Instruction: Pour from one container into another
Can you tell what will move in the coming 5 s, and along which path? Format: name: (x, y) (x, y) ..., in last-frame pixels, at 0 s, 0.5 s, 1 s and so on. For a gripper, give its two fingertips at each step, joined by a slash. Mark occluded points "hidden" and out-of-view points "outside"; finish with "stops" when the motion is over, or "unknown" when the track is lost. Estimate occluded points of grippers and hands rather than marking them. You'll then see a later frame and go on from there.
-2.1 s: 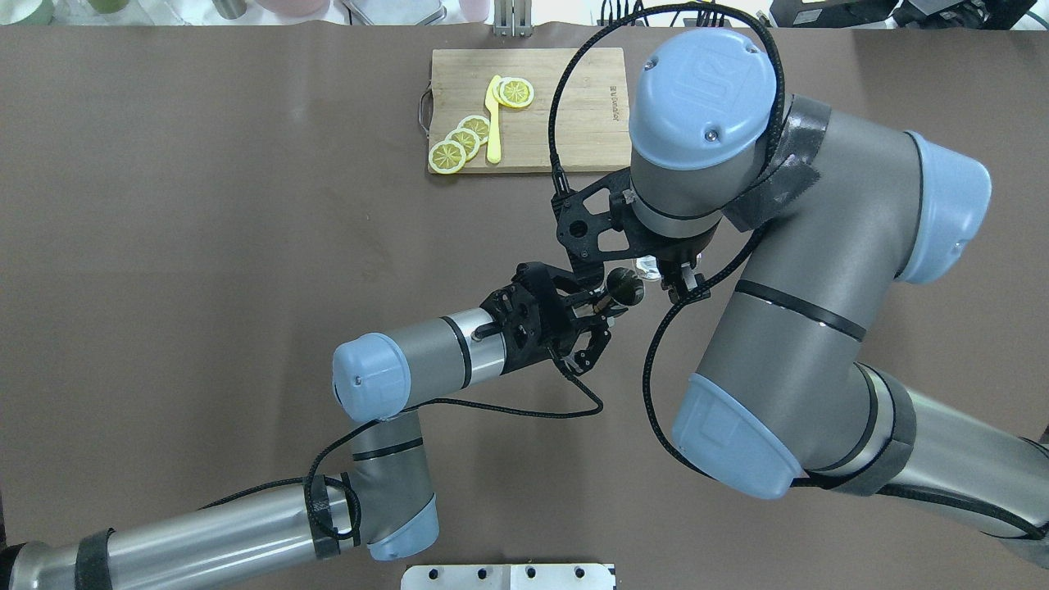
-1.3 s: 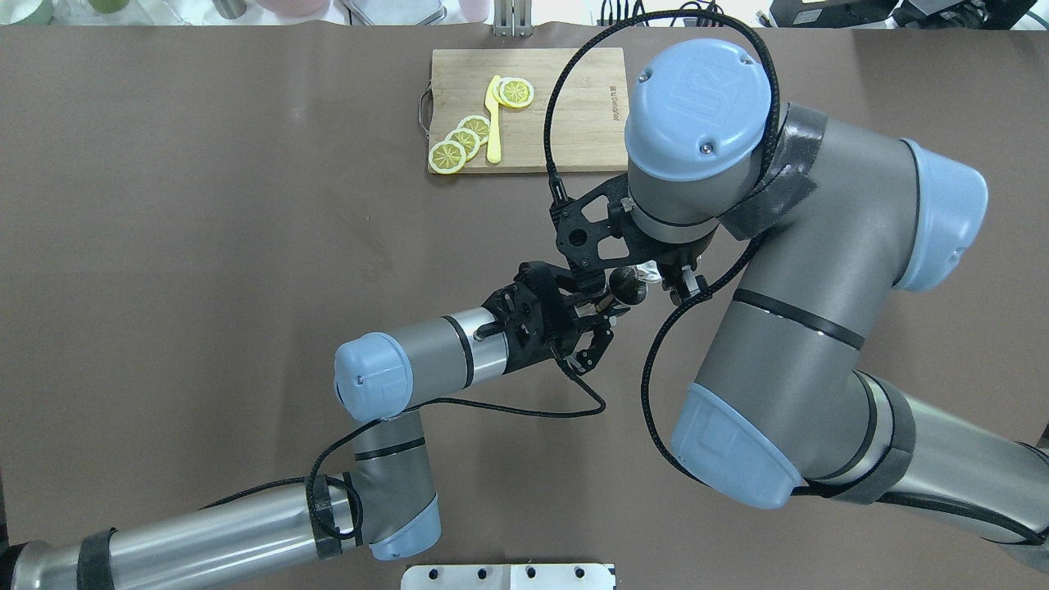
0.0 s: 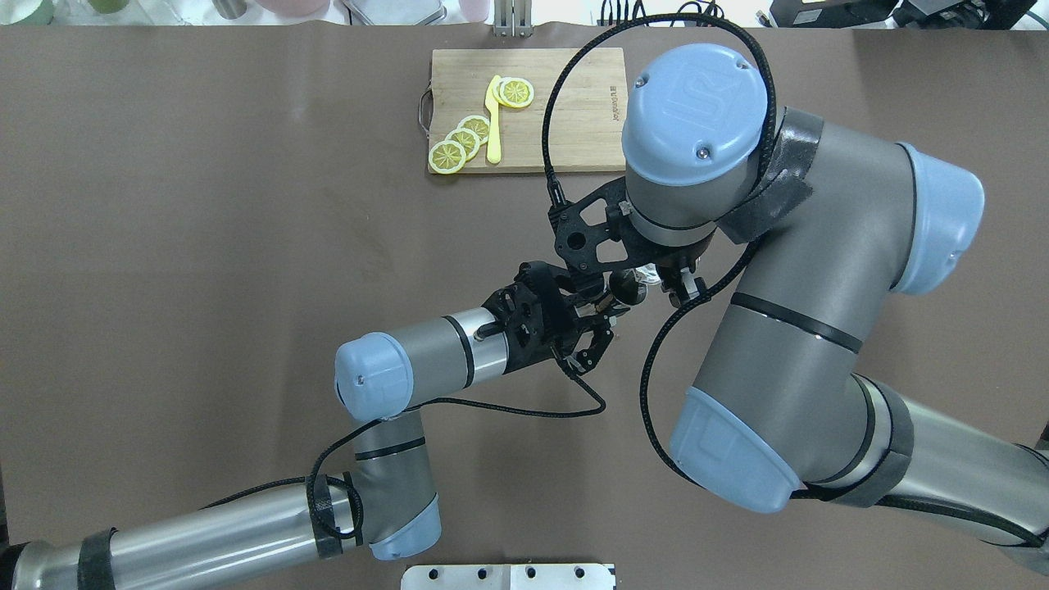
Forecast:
steel jigger: (620, 293) (620, 293) (620, 293) (620, 293) (620, 293) (620, 293) (614, 291) (604, 260) (586, 212) (536, 157) (476, 134)
small clear glass: (649, 270) (648, 275) (646, 279) (643, 280) (638, 277) (663, 239) (696, 199) (769, 171) (864, 131) (935, 117) (966, 126)
robot's left gripper: (623, 293)/(629, 307) (623, 293)/(629, 307) (623, 293)/(629, 307) (623, 293)/(629, 307) (623, 293)/(629, 307) (622, 293)/(629, 307) (618, 291)/(624, 305) (605, 264)/(611, 278) (585, 210)/(592, 223) (538, 157)/(546, 170) (481, 122)/(490, 134)
robot's right gripper: (669, 288)/(652, 251) (667, 292)/(650, 255) (669, 292)/(652, 256) (666, 294)/(650, 257) (659, 302)/(646, 262) (674, 275)/(663, 234) (695, 242)/(687, 201) (751, 218)/(745, 179) (843, 162)/(837, 126) (922, 135)/(915, 101) (955, 143)/(948, 110)

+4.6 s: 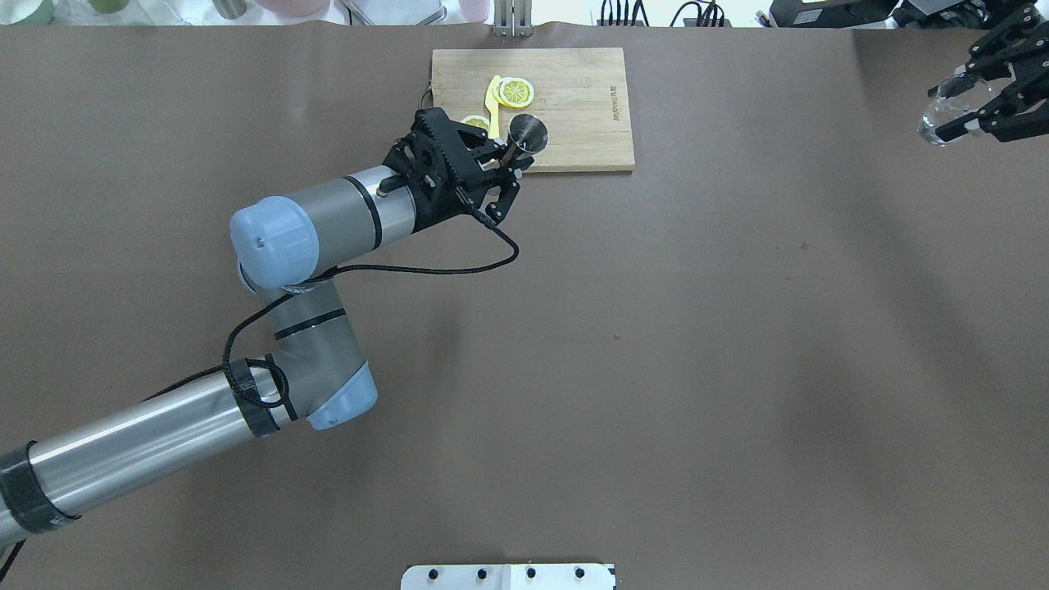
steel jigger: (524, 144) (462, 131) (418, 123) (414, 124) (409, 122) (410, 115) (413, 111) (406, 112) (384, 116) (365, 146) (329, 167)
small clear glass: (951, 115) (970, 129) (983, 134) (983, 119) (968, 104) (925, 108) (899, 140) (899, 184) (905, 214) (900, 229) (874, 225)
robot's left gripper: (524, 146)/(532, 159) (462, 121)/(471, 133) (416, 128)/(426, 140) (414, 132)/(423, 143) (410, 128)/(419, 139) (408, 121)/(418, 133) (414, 115)/(424, 127) (416, 116)/(425, 129) (404, 127)/(414, 137) (371, 158)/(384, 167) (337, 169)/(352, 175)
robot's right gripper: (933, 135)/(926, 102) (959, 146)/(953, 114) (970, 163)/(964, 132) (966, 140)/(966, 109) (951, 111)/(960, 81) (899, 117)/(913, 91) (872, 149)/(886, 126) (878, 195)/(891, 173) (894, 242)/(907, 218) (877, 238)/(892, 215) (852, 232)/(867, 211)

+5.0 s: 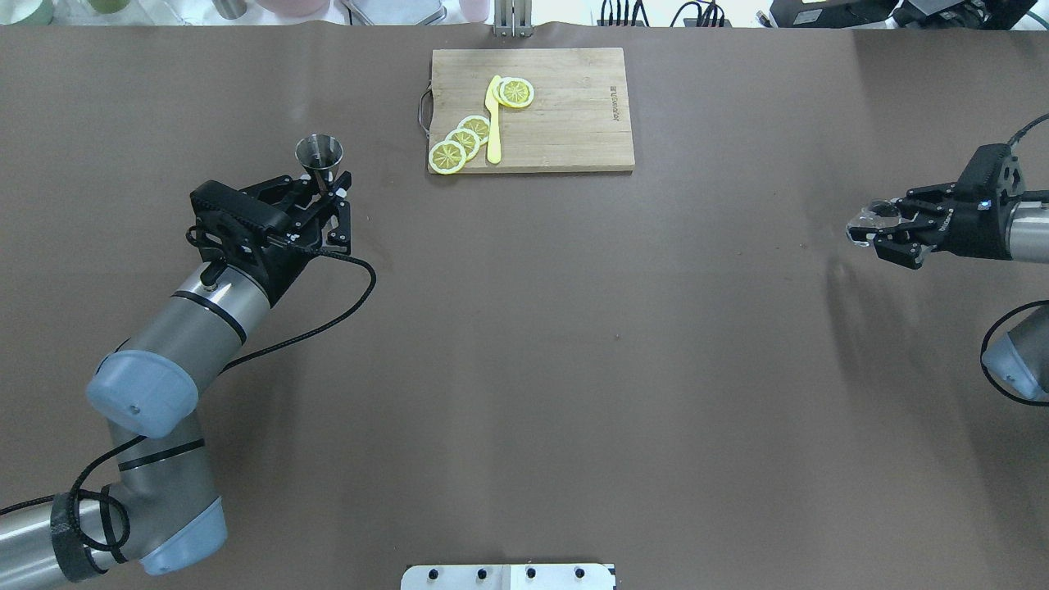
steel jigger: (326, 167) (297, 191) (291, 209) (287, 216) (295, 224) (299, 230) (301, 235) (298, 242) (300, 248) (304, 252) (307, 253)
small clear glass: (872, 225) (854, 235) (846, 237) (841, 235) (841, 234) (844, 232) stops
robot's left gripper: (334, 169)/(349, 175) (302, 192)/(318, 197) (295, 207)/(310, 210) (290, 214)/(305, 217) (296, 222)/(311, 223) (311, 232)/(325, 233) (305, 230)/(319, 231) (301, 233)/(315, 233) (303, 241)/(317, 241) stops
robot's right gripper: (851, 233)/(866, 211) (832, 244)/(846, 222) (826, 246)/(840, 225) (823, 237)/(838, 216) (820, 241)/(835, 219) (819, 241)/(834, 220) (819, 250)/(845, 212) (821, 252)/(850, 212) (840, 237)/(869, 197) (884, 203)/(915, 162) (917, 176)/(950, 138)

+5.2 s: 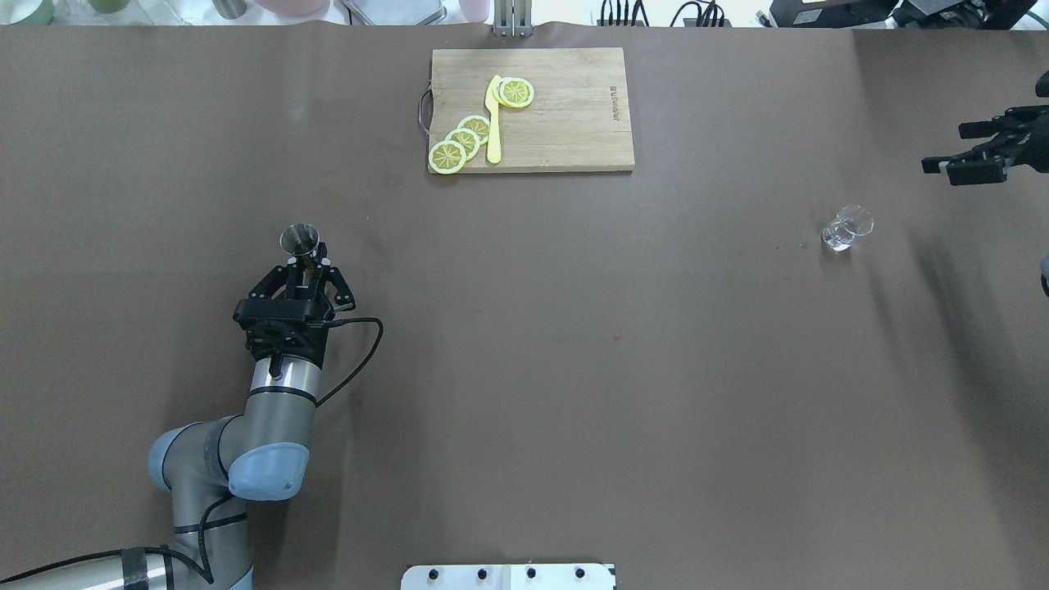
robot's left gripper: (309, 244)/(324, 244) (312, 247)/(326, 248) (314, 250)/(328, 250) (314, 250)/(328, 251) (310, 250)/(331, 251) (305, 252)/(335, 253) (285, 259)/(348, 262) (290, 272)/(354, 276) (283, 302)/(348, 307) (256, 316)/(325, 322) (212, 295)/(290, 304)
robot's right gripper: (922, 166)/(956, 133) (932, 136)/(974, 117) (983, 126)/(1036, 123) (1029, 149)/outside outside outside outside outside outside outside outside

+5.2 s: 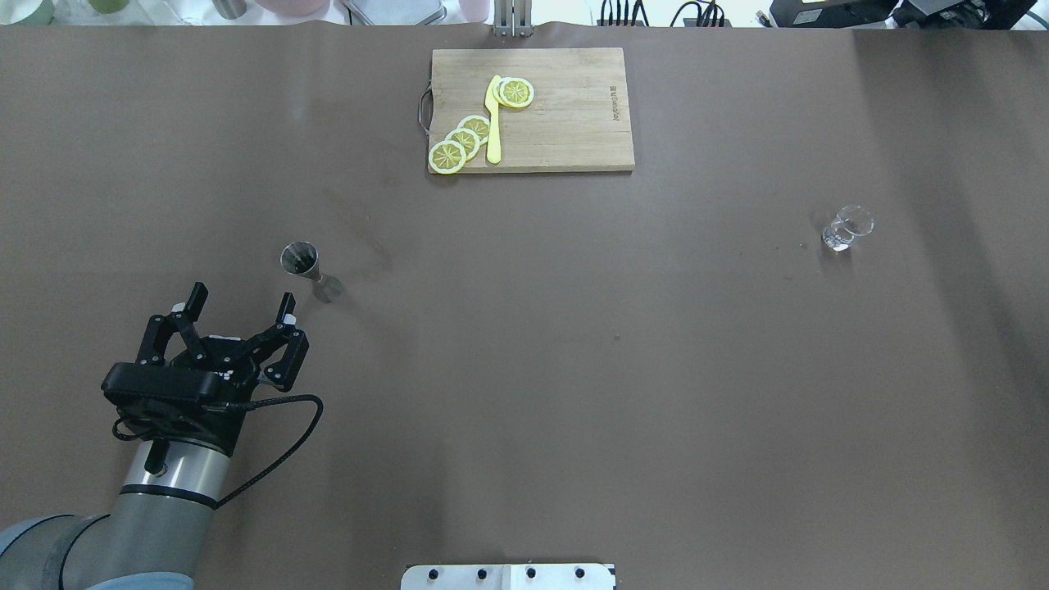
robot's left gripper: (207, 285)/(288, 295) (238, 243)/(319, 252) (266, 164)/(344, 170) (227, 119)/(301, 126) (156, 115)/(220, 125) (93, 163)/(150, 180) outside/(21, 219) outside outside outside outside

